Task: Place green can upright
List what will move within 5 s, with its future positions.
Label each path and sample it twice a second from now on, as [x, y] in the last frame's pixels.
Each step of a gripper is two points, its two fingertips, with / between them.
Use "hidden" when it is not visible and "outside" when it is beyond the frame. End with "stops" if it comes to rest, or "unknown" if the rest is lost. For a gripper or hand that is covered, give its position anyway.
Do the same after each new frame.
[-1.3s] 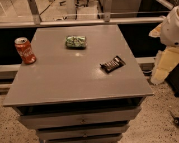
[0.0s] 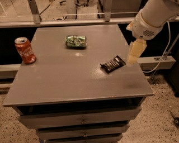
green can: [76, 42] [76, 42] [76, 42] [76, 42] [76, 42] [76, 42] [76, 42] [75, 43] [77, 39] [79, 33] [82, 27]
robot gripper: [129, 65]/[127, 28] [118, 55]/[118, 23] [106, 47]/[109, 18] [93, 45]/[98, 18] [82, 47]/[88, 21] [75, 51]/[81, 27] [70, 54]/[76, 31] [69, 53]/[73, 34] [69, 47]/[73, 31] [71, 41]/[74, 25] [73, 34]/[76, 19]

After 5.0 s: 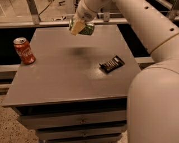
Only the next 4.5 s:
green can: [82, 27] [92, 22] [98, 22] [100, 28] [102, 34] [104, 38] [105, 41] [106, 43] [108, 43] [109, 44]
robot gripper: [73, 34]/[76, 19] [82, 26]/[85, 13] [89, 24]/[93, 11] [93, 29]/[97, 17] [96, 34]/[100, 22] [99, 39]/[102, 27] [101, 41]/[103, 30] [102, 42]/[104, 32] [107, 46]/[106, 32] [111, 50]/[108, 32]

